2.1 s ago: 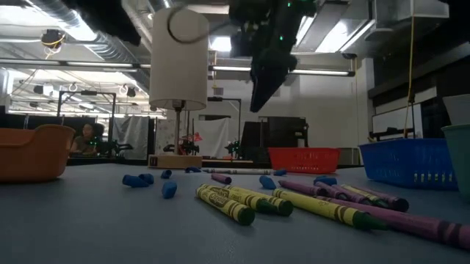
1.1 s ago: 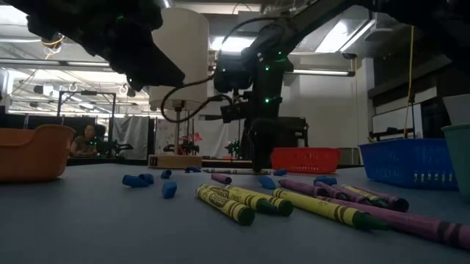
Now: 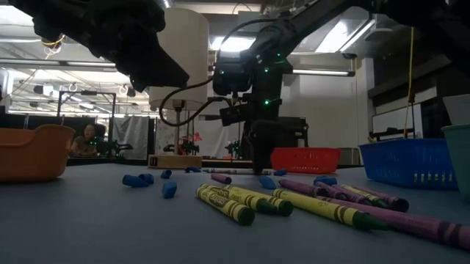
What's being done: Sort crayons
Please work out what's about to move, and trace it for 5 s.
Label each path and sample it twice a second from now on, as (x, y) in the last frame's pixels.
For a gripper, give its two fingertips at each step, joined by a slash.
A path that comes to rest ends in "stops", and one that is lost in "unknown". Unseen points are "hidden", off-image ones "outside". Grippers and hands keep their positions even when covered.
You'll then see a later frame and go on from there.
white crayon: (251, 172) (257, 155) (264, 137) (272, 124) (286, 125) (295, 127) hidden hidden hidden hidden hidden
robot's left gripper: (189, 85)/(189, 79) (189, 84)/(189, 78) (189, 84)/(189, 78) (189, 84)/(189, 78) (189, 84)/(189, 78) (189, 84)/(189, 78) (189, 84)/(189, 78) (189, 84)/(189, 78) (214, 65)/(214, 57) (246, 95)/(242, 91) (235, 149)/(227, 150)
robot's right gripper: (258, 176)/(258, 175) (258, 152)/(258, 152) (259, 124)/(259, 124) (287, 121)/(286, 121) (295, 124)/(294, 124) (303, 127)/(303, 127) (302, 127)/(302, 127) (297, 127)/(298, 128) (297, 127)/(298, 128) (297, 127)/(298, 128) (289, 128)/(291, 129)

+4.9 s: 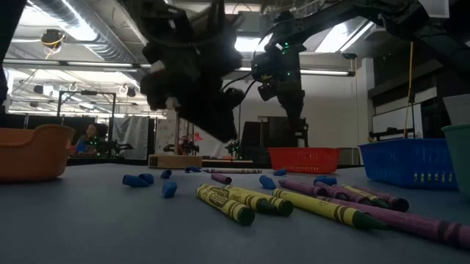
purple crayon: (221, 178) (221, 178) (221, 178) (220, 177) (214, 164) (182, 105) (108, 82) (21, 99) (6, 126) hidden hidden
robot's left gripper: (237, 140)/(228, 141) (229, 161)/(219, 162) (222, 184)/(210, 185) (209, 191)/(207, 191) (209, 170)/(209, 170) (180, 101)/(180, 101) (105, 85)/(104, 85) (17, 104)/(16, 103) outside outside outside
robot's right gripper: (293, 128)/(294, 129) (284, 128)/(286, 129) (284, 128)/(286, 129) (284, 128)/(286, 129) (284, 128)/(287, 129) (284, 128)/(287, 129) (285, 128)/(288, 129) (286, 128)/(289, 129) (281, 126)/(284, 128) (260, 122)/(261, 125) (247, 116)/(247, 119)

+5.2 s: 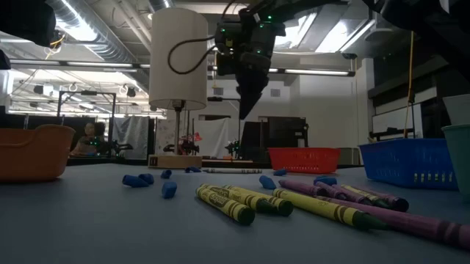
white crayon: (228, 171) (228, 171) (228, 171) (228, 171) (228, 171) (227, 169) (228, 169) (232, 167) (245, 146) (258, 125) (270, 115)
robot's left gripper: outside outside outside outside outside outside outside outside outside (54, 110)/(53, 105) (58, 110)/(58, 105)
robot's right gripper: (241, 116)/(241, 119) (215, 145)/(215, 146) (209, 166)/(208, 166) (208, 168)/(207, 166) (213, 178)/(212, 176) (214, 180)/(213, 179) (212, 180)/(212, 180) (214, 168)/(214, 168) (229, 135)/(228, 136) (244, 124)/(244, 125) (257, 112)/(256, 113)

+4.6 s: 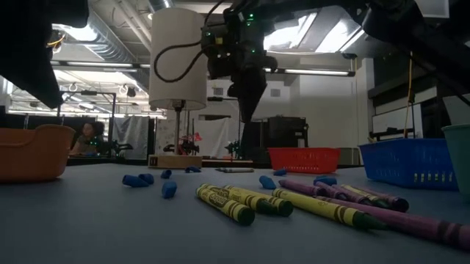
white crayon: (261, 121) (272, 113) (311, 128) (305, 138) (297, 139) hidden hidden hidden hidden hidden hidden
robot's left gripper: (56, 110)/(56, 105) (58, 110)/(58, 105) (58, 110)/(58, 105) (92, 94)/(96, 88) (140, 68)/(144, 59) (179, 44)/(182, 33) (238, 37)/(237, 19) (238, 59)/(237, 43) (233, 69)/(231, 55) (216, 80)/(209, 69) (205, 89)/(197, 81)
robot's right gripper: (247, 121)/(246, 121) (260, 115)/(259, 116) (298, 133)/(298, 134) (290, 144)/(290, 144) (282, 144)/(282, 144) (282, 144)/(282, 144) (291, 125)/(292, 126) (291, 83)/(291, 86) (304, 56)/(301, 60) (292, 72)/(296, 78) (285, 122)/(291, 126)

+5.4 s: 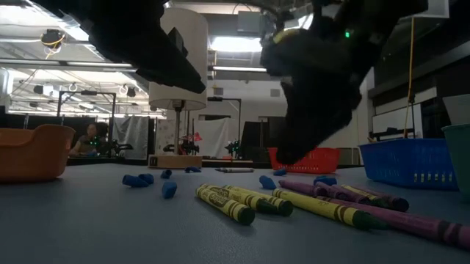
purple crayon: (302, 188) (305, 188) (291, 174) (278, 159) (184, 87) (116, 70) (58, 69) (38, 74) hidden hidden hidden
purple crayon: (331, 191) (347, 193) (359, 194) (371, 194) (369, 194) stops
purple crayon: (351, 195) (369, 197) (384, 198) (399, 200) stops
green crayon with yellow wrapper: (365, 196) (386, 197) (399, 198) (412, 199) stops
purple crayon: (380, 198) (402, 199) (417, 199) (432, 199) (437, 200) stops
robot's left gripper: (205, 90)/(197, 81) (205, 90)/(197, 82) (195, 87)/(182, 75) (139, 70)/(117, 54) (20, 2)/outside outside outside outside outside outside outside
robot's right gripper: (279, 162)/(286, 164) (284, 192)/(290, 191) (285, 191)/(286, 190) (269, 173)/(270, 173) (174, 84)/(174, 84) (100, 56)/(101, 57) (52, 52)/(53, 53) (31, 62)/(33, 64) (30, 61)/(35, 65) (33, 72)/(52, 81) (113, 59)/(122, 66)

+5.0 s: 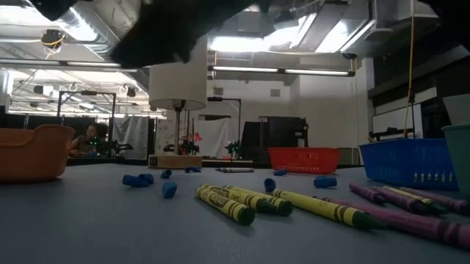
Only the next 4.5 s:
green crayon with yellow wrapper: (225, 205) (225, 205) (225, 205) (225, 205) (225, 205) (225, 205) (224, 203) (218, 202) (224, 188) (259, 143)
green crayon with yellow wrapper: (328, 210) (328, 210) (328, 210) (328, 210) (328, 210) (328, 210) (328, 210) (328, 210) (334, 209) (340, 209)
blue eraser cap: (170, 190) (170, 190) (170, 190) (170, 190) (170, 190) (170, 190) hidden hidden (159, 190) (160, 190)
robot's left gripper: outside outside outside (228, 79)/(210, 63) (226, 154)/(204, 155) (226, 187)/(207, 190) (212, 206)/(192, 211) (205, 209)/(196, 211) (212, 199)/(211, 199) (263, 128)/(262, 127)
robot's right gripper: (113, 59)/(122, 66) (227, 51)/(227, 58) (316, 44)/(308, 46) (367, 68)/(353, 68) (361, 72)/(347, 73) (357, 70)/(344, 72) (357, 70)/(344, 72) (360, 70)/(344, 71) (371, 70)/(358, 72) (349, 71)/(337, 79)

